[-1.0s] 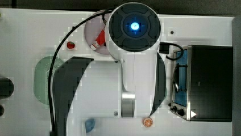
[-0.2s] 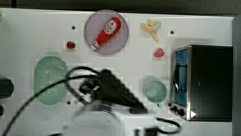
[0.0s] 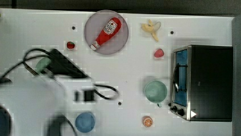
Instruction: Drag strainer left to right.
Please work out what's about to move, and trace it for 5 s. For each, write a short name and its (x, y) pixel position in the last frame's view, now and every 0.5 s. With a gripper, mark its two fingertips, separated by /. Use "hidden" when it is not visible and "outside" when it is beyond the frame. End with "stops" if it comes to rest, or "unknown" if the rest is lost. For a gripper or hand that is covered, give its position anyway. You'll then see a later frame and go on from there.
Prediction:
green oval strainer: (52, 80) (52, 80) (52, 80) (52, 81) (60, 81) (70, 81) (81, 81) (101, 81) (115, 80) (126, 81) (133, 82)
gripper: (88, 90)/(67, 71) (56, 101)/(46, 85) (50, 97)/(47, 79) (58, 91)/(57, 75) (71, 91)/(71, 76) (76, 90)/(76, 75) (91, 90)/(92, 75) (110, 90)/(111, 75) (124, 88)/(126, 73) (136, 89)/(137, 74) (140, 89)/(139, 74)

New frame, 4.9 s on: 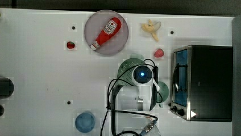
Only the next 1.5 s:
gripper: (142, 90)/(142, 75) (135, 87)/(129, 71) (138, 90)/(127, 71) (141, 112)/(124, 90)

